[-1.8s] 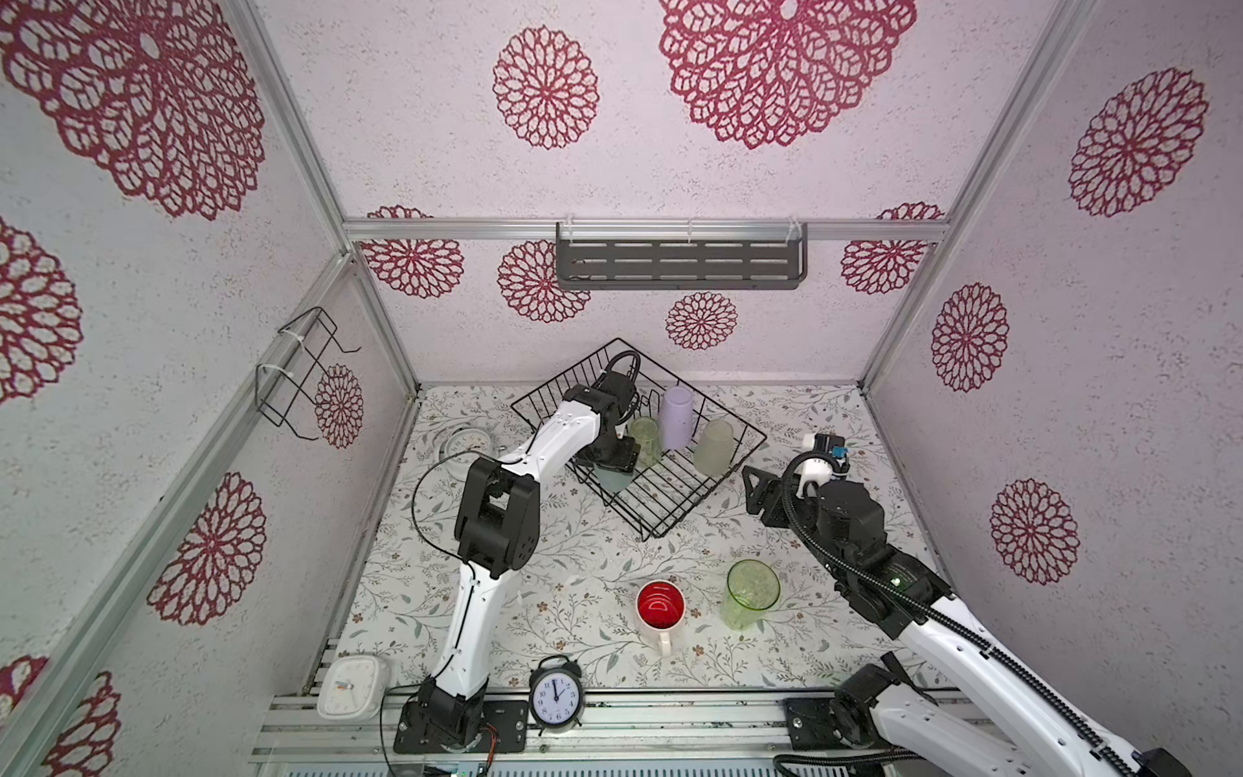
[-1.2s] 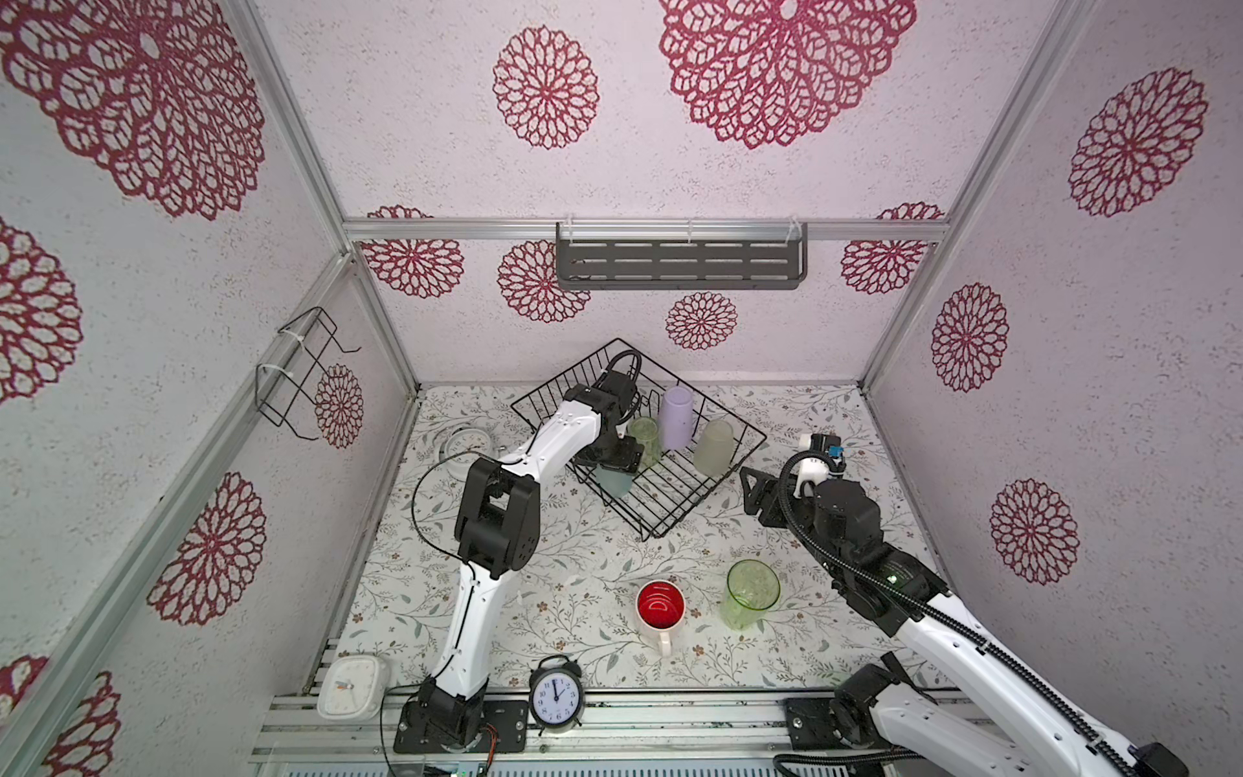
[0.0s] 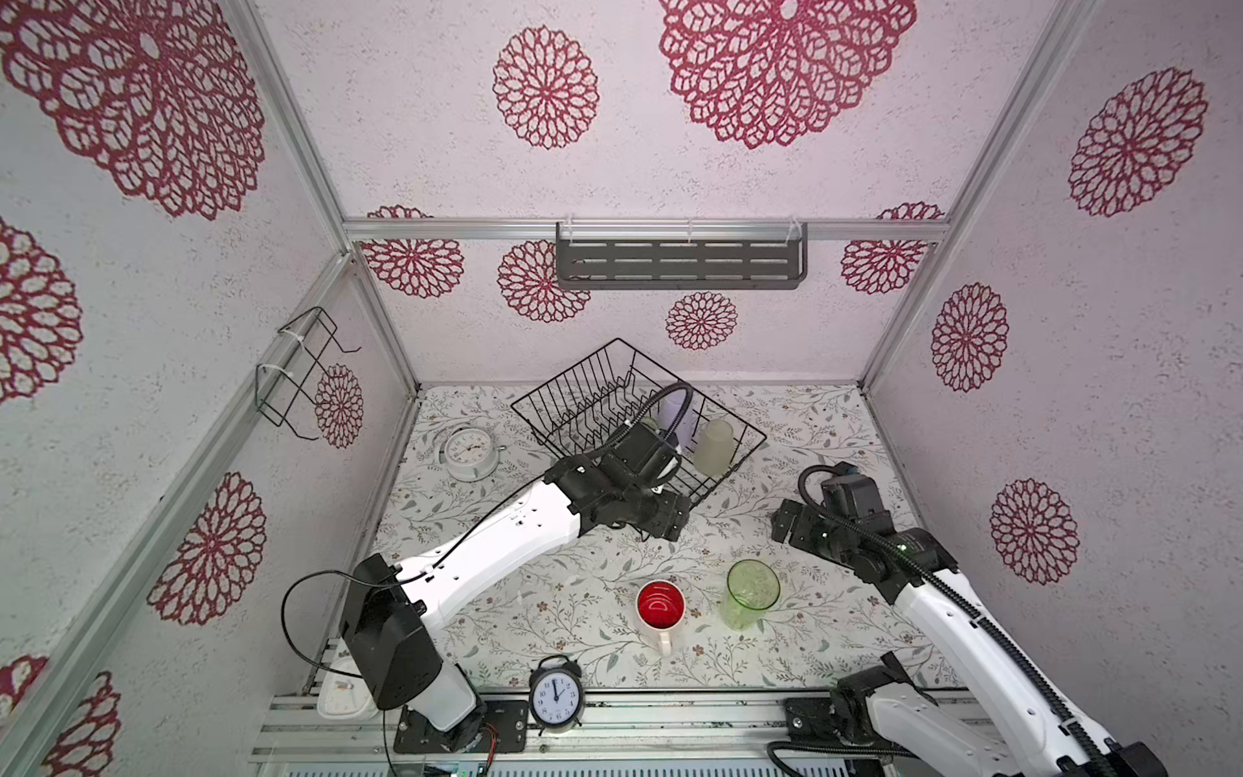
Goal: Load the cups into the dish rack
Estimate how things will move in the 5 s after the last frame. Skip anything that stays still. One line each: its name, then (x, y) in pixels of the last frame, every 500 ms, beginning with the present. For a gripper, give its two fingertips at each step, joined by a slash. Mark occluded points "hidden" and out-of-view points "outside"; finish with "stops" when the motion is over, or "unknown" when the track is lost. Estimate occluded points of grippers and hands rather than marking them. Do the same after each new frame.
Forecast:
green translucent cup: (750, 592) (750, 592) (748, 592) (734, 578) (697, 524) (686, 515) (676, 509) (670, 509) (665, 507) (662, 509) (657, 514)
robot's left gripper: (646, 504)/(687, 520) (713, 563)/(753, 587) (715, 576)/(742, 590) (721, 573)/(726, 575) (670, 520)/(675, 521) (673, 510)/(676, 511) (670, 506)/(672, 506) (663, 508)/(666, 508) (660, 506)/(662, 506) (659, 511)/(664, 511) (649, 517)/(664, 517)
robot's right gripper: (772, 519)/(823, 538) (825, 509)/(863, 550) (815, 515)/(846, 558) (798, 513)/(823, 551) (757, 483)/(767, 505) (697, 496)/(697, 510) (693, 498)/(685, 500) (683, 501)/(676, 502) (676, 498)/(672, 501) (669, 504)/(667, 507) (663, 509)/(664, 512)

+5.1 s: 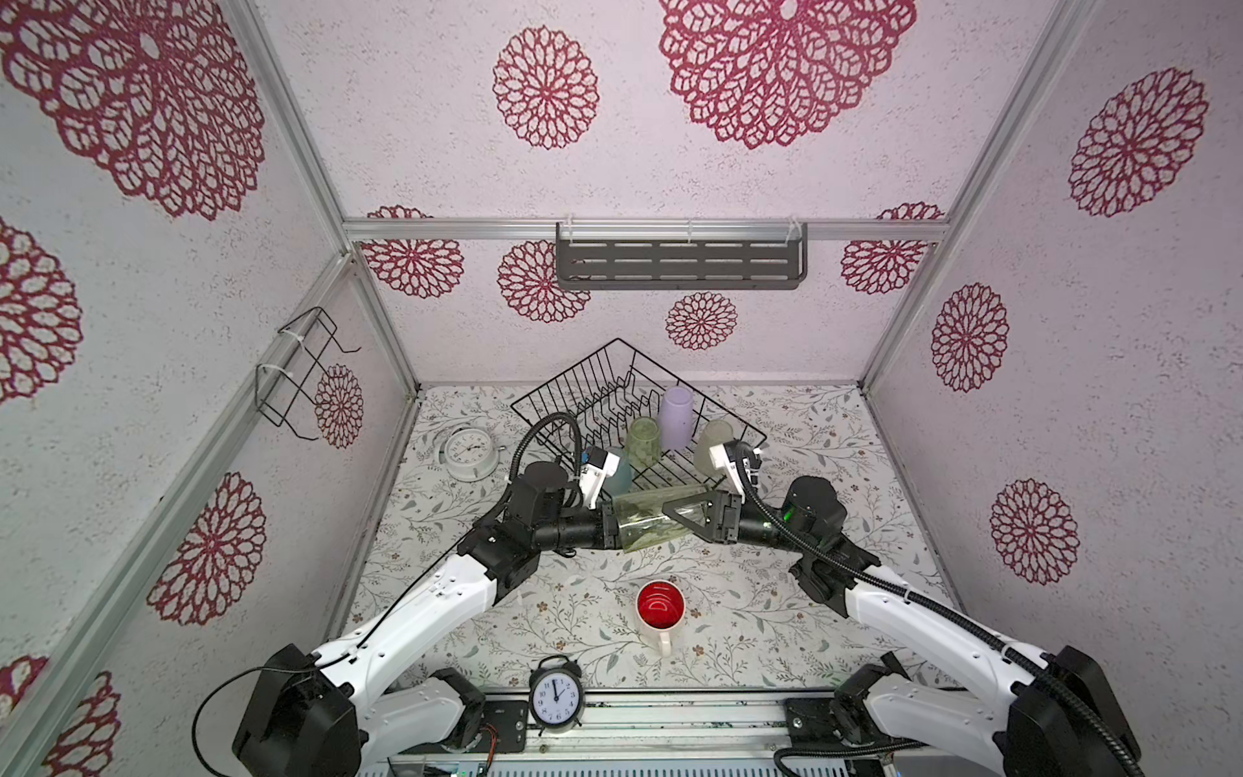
green translucent cup: (656, 515) (666, 497) (677, 476) (682, 466) stops
robot's left gripper: (644, 521)/(659, 520) (619, 516)/(636, 515) (599, 522)/(618, 519) (587, 538)/(608, 533) (572, 544)/(600, 539) (569, 547)/(598, 541) (570, 548)/(598, 542) (587, 561)/(617, 558) (620, 586)/(656, 591) (618, 605)/(658, 613) (623, 606)/(644, 610)
robot's right gripper: (664, 507)/(666, 512) (676, 484)/(686, 491) (684, 468)/(710, 470) (677, 449)/(708, 448) (671, 453)/(703, 447) (668, 468)/(701, 457) (666, 470)/(704, 456) (677, 452)/(725, 438) (754, 476)/(808, 480) (780, 491)/(832, 505) (779, 489)/(830, 504)

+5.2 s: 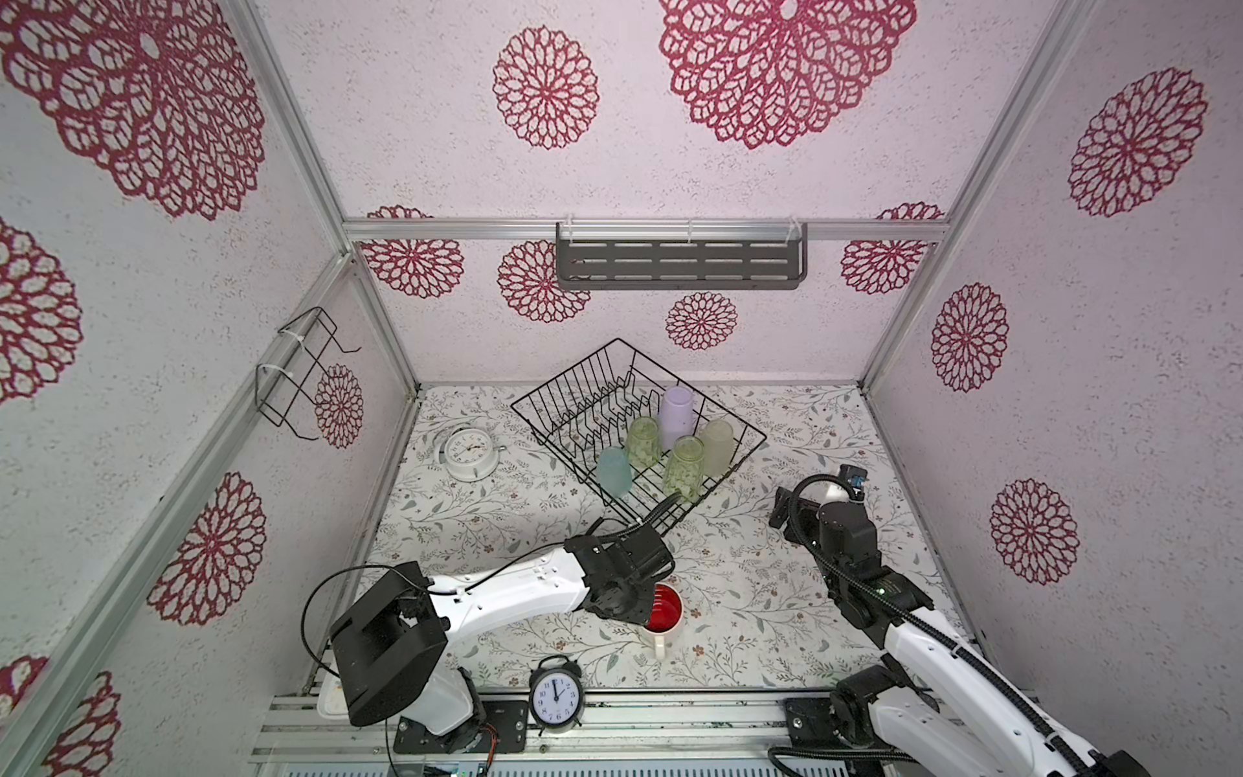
white mug with red interior: (658, 612) (639, 622) (629, 571) (642, 545) (662, 521) (670, 519) (668, 522) (658, 521) (648, 514) (647, 491) (650, 485)
robot's left gripper: (624, 607)/(642, 611) (616, 615)/(621, 616) (588, 558)/(592, 558) (617, 534)/(619, 535) (642, 510)/(644, 511) (651, 510)/(653, 511) (650, 516)/(652, 517) (634, 512)/(637, 512) (589, 502)/(599, 499) (536, 521)/(566, 508) (517, 540)/(557, 520)
robot's right gripper: (779, 490)/(829, 506) (776, 489)/(824, 505) (724, 473)/(753, 471) (691, 530)/(685, 511) (686, 533)/(672, 521) (677, 529)/(660, 521) (664, 524)/(650, 522) (649, 517)/(639, 520) (627, 508)/(639, 514) (629, 484)/(661, 478) (623, 490)/(662, 473)

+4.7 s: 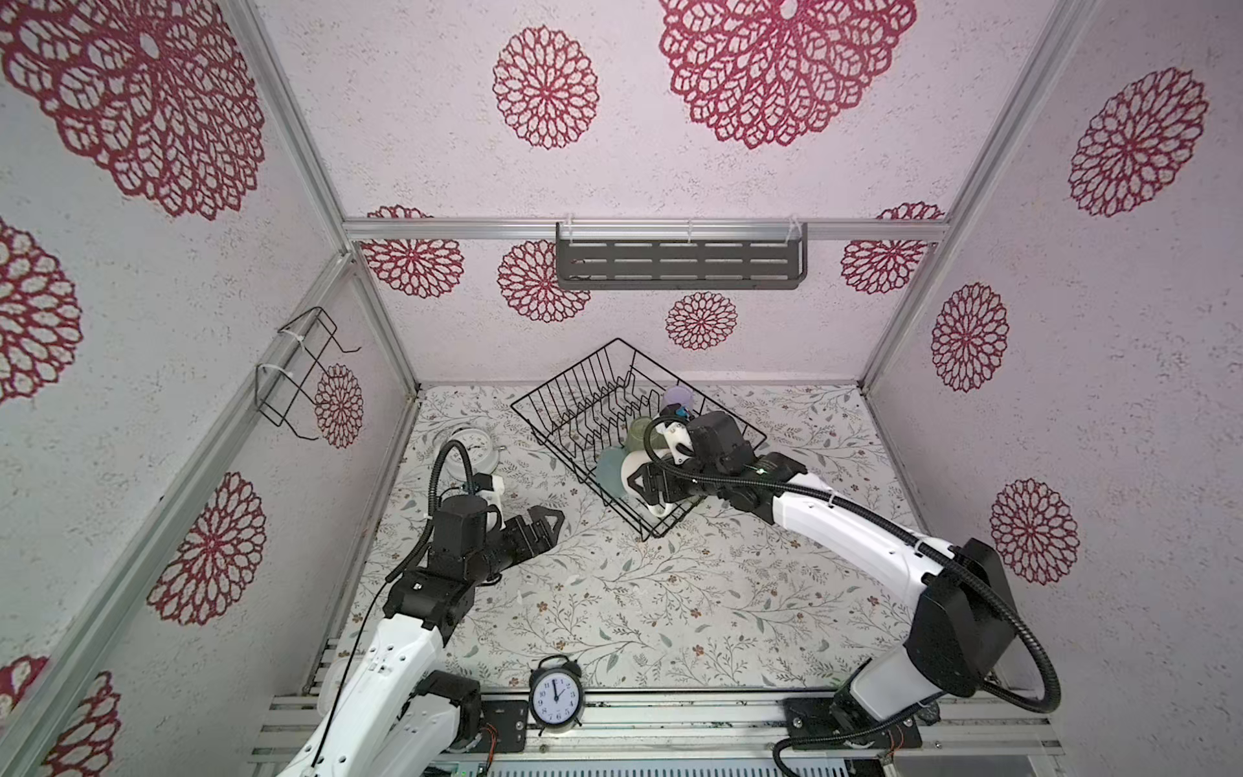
white mug with red interior: (649, 478) (651, 491) (654, 498) stops
robot's left gripper: (525, 533)/(562, 516) (516, 543)/(555, 523) (515, 549)/(555, 529) (516, 550)/(557, 530) (517, 550)/(557, 530) (518, 550)/(558, 530) (520, 549)/(560, 530) (521, 549)/(561, 530) (521, 549)/(561, 530) (506, 543)/(547, 523) (467, 507)/(516, 484)
robot's right gripper: (630, 481)/(666, 470) (624, 495)/(663, 476) (634, 497)/(674, 483) (635, 494)/(676, 483) (632, 495)/(673, 485) (634, 503)/(676, 497) (633, 503)/(677, 498) (629, 502)/(672, 497) (630, 501)/(677, 495) (676, 460)/(730, 460) (779, 457)/(836, 464)

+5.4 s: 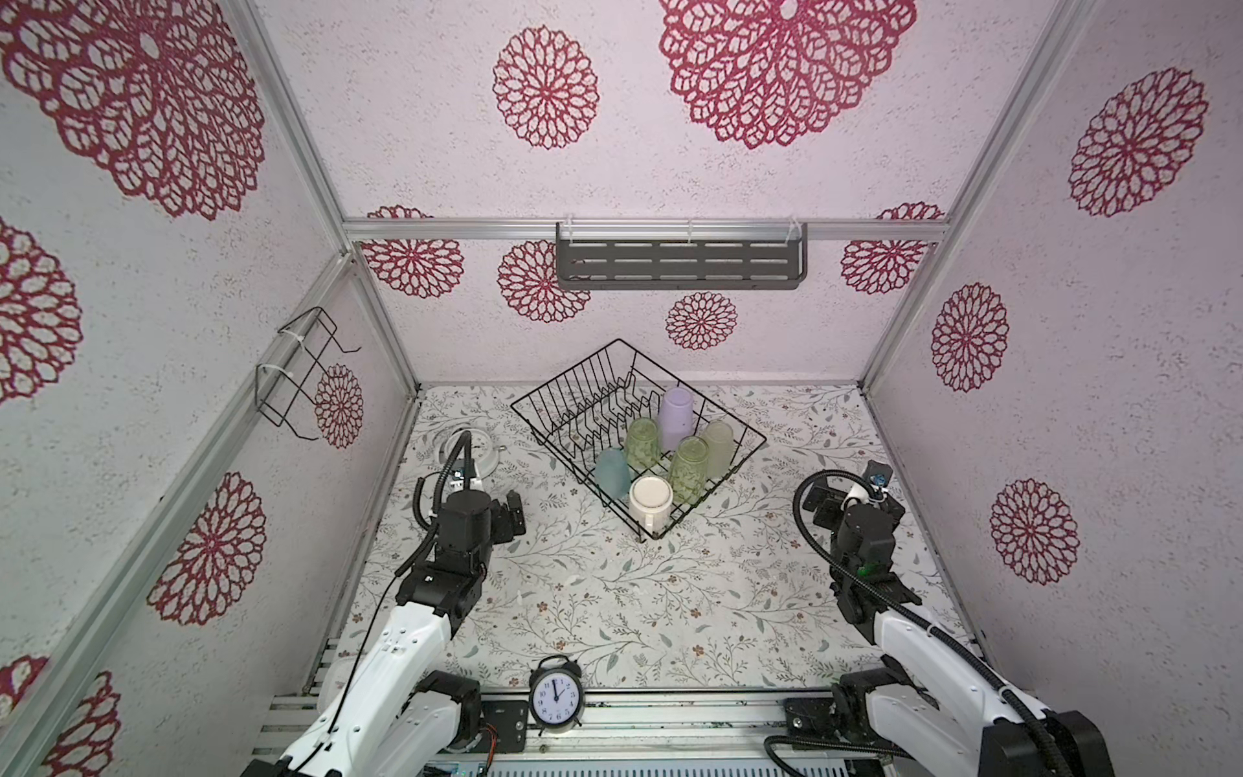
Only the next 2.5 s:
robot's left gripper: (458, 503)/(511, 495) (447, 504)/(498, 502) (434, 485)/(484, 478) stops
robot's right gripper: (823, 473)/(878, 490) (810, 505)/(863, 516) (799, 492)/(849, 497) stops

